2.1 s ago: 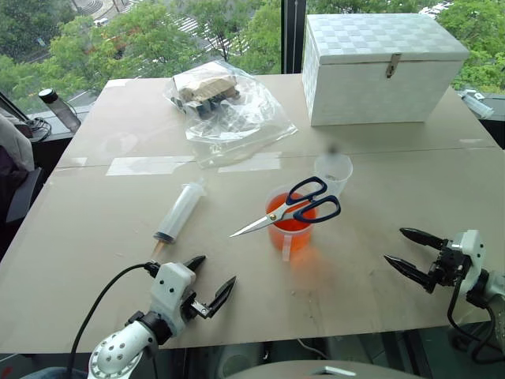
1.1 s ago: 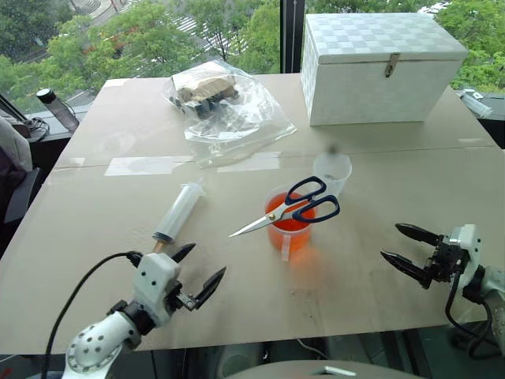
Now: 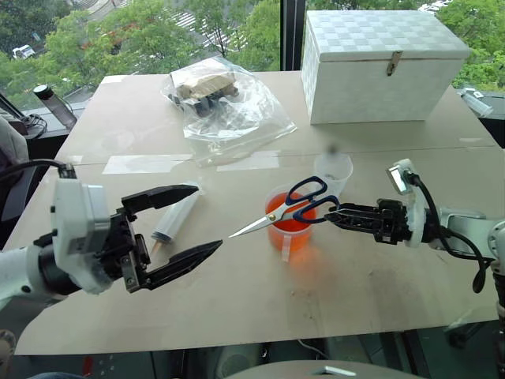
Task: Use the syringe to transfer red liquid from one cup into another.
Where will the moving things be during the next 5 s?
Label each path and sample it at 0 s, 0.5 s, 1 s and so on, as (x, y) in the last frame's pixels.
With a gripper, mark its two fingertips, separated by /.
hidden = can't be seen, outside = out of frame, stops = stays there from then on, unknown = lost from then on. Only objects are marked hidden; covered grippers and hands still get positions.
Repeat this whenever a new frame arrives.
scissors with blue handles: (293, 208) (293, 201) (372, 135) (426, 163) (421, 174) stops
left gripper: (199, 188)/(223, 240) (196, 185)/(216, 240) (213, 152)/(228, 213) (286, 140)/(309, 188) (299, 139)/(324, 186) (238, 145)/(268, 176) (186, 170)/(219, 184) (173, 185)/(206, 193) (177, 188)/(207, 194) (177, 190)/(205, 198) (170, 194)/(198, 207)
right gripper: (328, 208)/(324, 216) (327, 203)/(324, 207) (397, 154)/(394, 160) (439, 178)/(436, 184) (439, 174)/(436, 178) (417, 149)/(416, 166) (361, 131)/(365, 173) (341, 141)/(344, 194) (339, 124)/(334, 180) (334, 122)/(325, 175) (332, 121)/(320, 171)

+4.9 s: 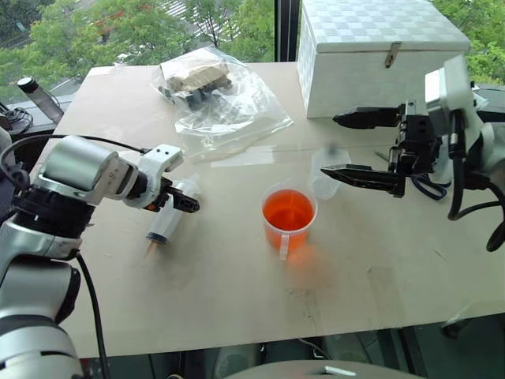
large clear plastic syringe: (173, 212) (169, 210) (162, 207) (226, 66) (291, 133) (290, 182) (293, 179) (296, 175) (299, 173) (301, 168) (301, 161)
left gripper: (171, 195)/(200, 208) (163, 189)/(190, 202) (170, 189)/(185, 198) (226, 36)/(247, 51) (291, 113)/(312, 130) (293, 164)/(307, 186) (295, 163)/(310, 183) (298, 161)/(313, 180) (301, 160)/(316, 178) (300, 156)/(317, 174) (299, 154)/(316, 172)
right gripper: (332, 118)/(320, 169) (330, 130)/(320, 180) (329, 133)/(321, 186) (371, 102)/(361, 144) (409, 67)/(400, 97) (340, 101)/(337, 137) (326, 111)/(323, 137) (312, 120)/(310, 136) (301, 128)/(299, 136) (301, 122)/(299, 130) (303, 109)/(298, 119)

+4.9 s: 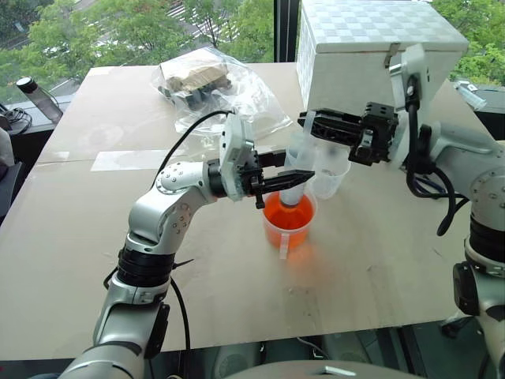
large clear plastic syringe: (300, 162) (304, 156) (305, 143) (307, 126) (317, 89) (337, 84) (353, 105) (353, 113) stops
left gripper: (298, 156)/(315, 173) (304, 147)/(321, 167) (305, 133)/(323, 153) (306, 117)/(326, 137) (317, 79)/(337, 97) (337, 74)/(357, 88) (353, 96)/(372, 110) (353, 103)/(370, 119) (353, 103)/(371, 120) (352, 106)/(368, 122) (355, 107)/(372, 122)
right gripper: (300, 114)/(297, 121) (317, 89)/(301, 112) (348, 85)/(341, 114) (360, 114)/(358, 142) (380, 102)/(367, 122) (408, 78)/(387, 93) (413, 36)/(383, 56) (388, 42)/(359, 66) (410, 44)/(386, 63) (380, 55)/(367, 68) (370, 62)/(365, 69)

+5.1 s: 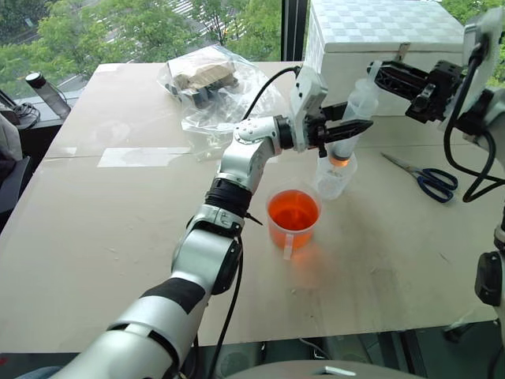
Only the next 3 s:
large clear plastic syringe: (356, 115) (353, 127) (350, 126) (357, 96) (351, 69) (256, 148) (180, 212)
left gripper: (357, 107)/(374, 122) (357, 112)/(373, 128) (353, 109)/(368, 124) (360, 77)/(379, 93) (352, 51)/(373, 66) (255, 129)/(275, 137) (174, 191)/(201, 197)
right gripper: (371, 62)/(367, 69) (372, 79)/(368, 88) (370, 84)/(362, 98) (389, 84)/(375, 101) (384, 114)/(372, 130) (397, 163)/(386, 182) (406, 199)/(395, 222)

